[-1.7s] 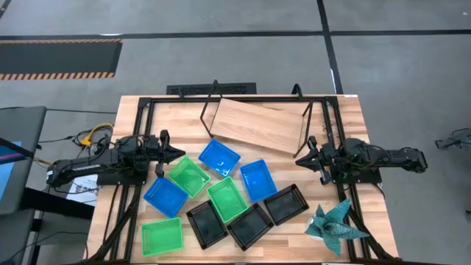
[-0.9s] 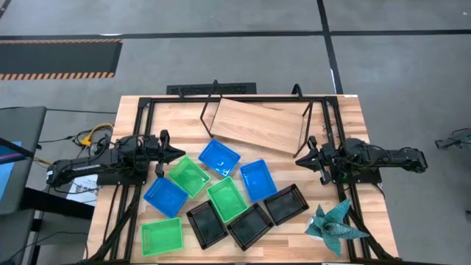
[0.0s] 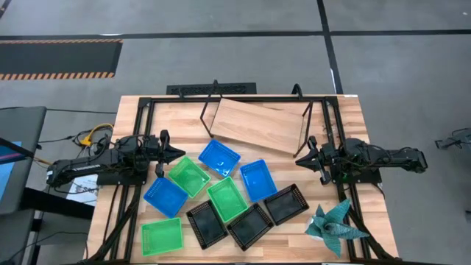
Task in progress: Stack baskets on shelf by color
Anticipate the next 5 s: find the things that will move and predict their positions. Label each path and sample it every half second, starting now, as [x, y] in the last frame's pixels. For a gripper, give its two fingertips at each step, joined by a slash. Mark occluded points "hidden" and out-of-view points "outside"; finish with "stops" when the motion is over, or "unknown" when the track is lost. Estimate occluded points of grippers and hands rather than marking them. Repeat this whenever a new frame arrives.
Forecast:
black plastic basket: [286, 204] [286, 204] [286, 204] [286, 204] [286, 204] [286, 204] [286, 204] [286, 204] [288, 206] [294, 202] [295, 168]
robot's left gripper: [186, 153]/[186, 153] [186, 153]/[186, 153] [184, 150]/[184, 150] [178, 140]/[178, 140] [177, 132]/[177, 132] [165, 133]/[160, 140] [174, 127]/[171, 136] [177, 130]/[174, 140] stops
robot's right gripper: [296, 165]/[295, 163] [296, 165]/[295, 163] [299, 162]/[298, 160] [316, 153]/[314, 150] [311, 156]/[310, 153] [296, 162]/[292, 153] [300, 184]/[305, 178] [296, 194]/[302, 189] [298, 193]/[300, 191] [299, 190]/[300, 190] [299, 149]/[299, 148]

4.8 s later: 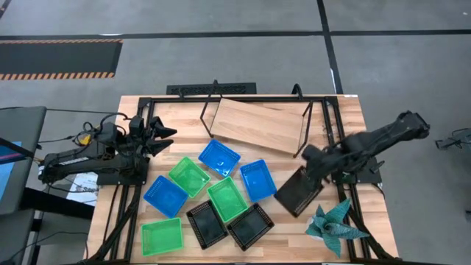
black plastic basket: [299, 191] [288, 133] [285, 121] stops
robot's right gripper: [305, 174]/[306, 173] [295, 108]/[295, 107] [281, 100]/[282, 98] [285, 107]/[286, 106] [285, 109]/[285, 108] [286, 110]/[287, 107] [286, 111]/[288, 106] [280, 119]/[283, 114] [274, 167]/[274, 160] [270, 205]/[274, 198] [261, 215]/[266, 209]

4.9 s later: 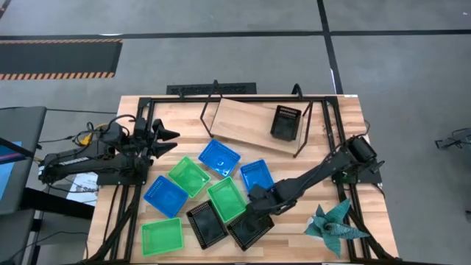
black plastic basket: [250, 227] [251, 230] [256, 221] [273, 169] [290, 116] [291, 115] [291, 113] [288, 120] stops
robot's left gripper: [180, 135]/[178, 144] [181, 136]/[178, 144] [181, 135]/[178, 144] [181, 134]/[179, 142] [179, 126]/[179, 134] [179, 126]/[179, 133] [178, 123]/[179, 131] [178, 123]/[179, 131] [178, 123]/[179, 131] [178, 123]/[179, 131] [179, 126]/[179, 134]
robot's right gripper: [260, 215]/[264, 208] [263, 220]/[267, 215] [269, 218]/[269, 218] [278, 154]/[279, 153] [294, 101]/[294, 99] [292, 102]/[292, 101] [292, 100]/[292, 98] [292, 107]/[292, 105] [292, 107]/[293, 103] [290, 99]/[293, 91] [271, 142]/[271, 133]

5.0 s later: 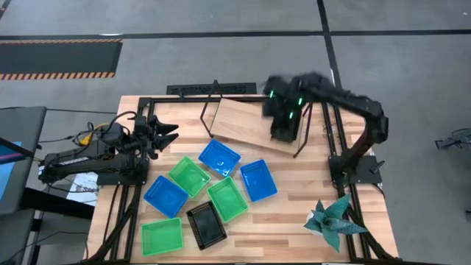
black plastic basket: [207, 225] [207, 225] [207, 225] [207, 225] [207, 225] [207, 225] [207, 225] [208, 223] [219, 205] [233, 182] [254, 153]
robot's left gripper: [179, 126]/[179, 134] [180, 129]/[180, 137] [181, 133]/[180, 140] [182, 135]/[181, 143] stops
robot's right gripper: [271, 142]/[271, 133] [246, 219]/[242, 206] [217, 247]/[213, 235] [213, 252]/[209, 242] [217, 250]/[214, 240] [219, 248]/[216, 239] [218, 245]/[215, 236] [218, 244]/[216, 236] [216, 240]/[216, 239] [217, 226]/[216, 226] [250, 163]/[250, 162]

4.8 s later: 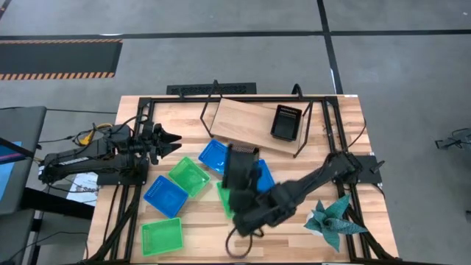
black plastic basket: [241, 168] [274, 131] [292, 110] [289, 107] [289, 106] [290, 110] [289, 114] [288, 117] [288, 120] stops
robot's right gripper: [238, 186]/[238, 186] [272, 137]/[272, 137] [281, 128]/[281, 128] [281, 123]/[281, 122] [281, 121]/[282, 120] [282, 122]/[282, 121] [283, 125]/[283, 124] [283, 129]/[284, 128] [282, 131]/[283, 130] [284, 133]/[285, 131] [284, 135]/[286, 128]

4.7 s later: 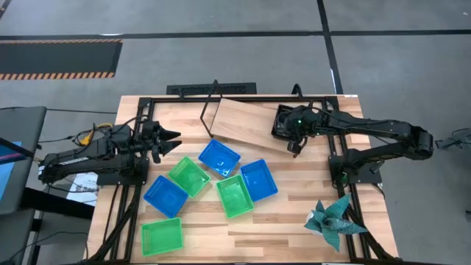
blue plastic basket: [259, 180] [259, 180] [259, 180] [259, 179] [258, 172] [258, 170] [258, 170] [262, 173] [257, 156] [255, 139] [255, 124]
robot's right gripper: [284, 134]/[285, 130] [281, 132]/[283, 124] [270, 170]/[270, 162] [261, 203]/[259, 196] [263, 205]/[262, 198] [258, 196]/[257, 189] [262, 193]/[260, 182] [264, 189]/[264, 189] [258, 183]/[258, 183] [245, 133]/[245, 133] [248, 123]/[249, 122]

